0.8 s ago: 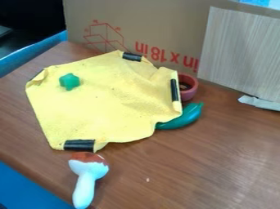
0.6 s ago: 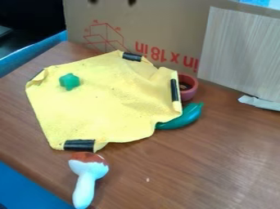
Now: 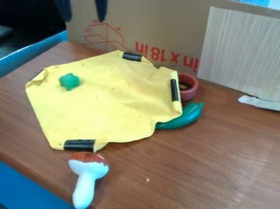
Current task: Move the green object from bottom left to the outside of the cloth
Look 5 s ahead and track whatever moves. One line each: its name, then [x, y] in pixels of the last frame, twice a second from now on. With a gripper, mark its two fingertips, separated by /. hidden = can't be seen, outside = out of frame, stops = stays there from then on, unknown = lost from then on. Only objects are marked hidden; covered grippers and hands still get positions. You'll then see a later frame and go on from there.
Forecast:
green star-shaped block: [70, 82] [70, 82] [70, 82] [70, 82] [70, 82] [70, 82] [69, 82] [68, 82] [67, 82] [67, 82] [57, 81]
black robot gripper: [67, 21]/[101, 21] [48, 43]/[78, 43] [35, 56]/[65, 58] [38, 64]/[65, 68] [49, 69]/[73, 73] [57, 77]/[80, 83] [59, 79]/[79, 84] [64, 76]/[75, 78] [66, 76]/[72, 77] [58, 75]/[72, 77] [43, 77]/[65, 82]

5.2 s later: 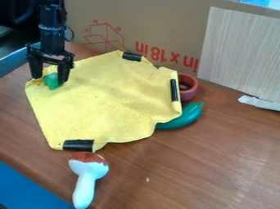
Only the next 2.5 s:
green star-shaped block: [52, 81] [52, 77] [60, 55] [110, 81] [159, 128] [208, 175]
black robot gripper: [37, 79]/[61, 84] [38, 77]/[60, 82] [47, 55]/[71, 59] [94, 78]/[119, 89] [141, 123]/[167, 141] [188, 168]/[216, 193]

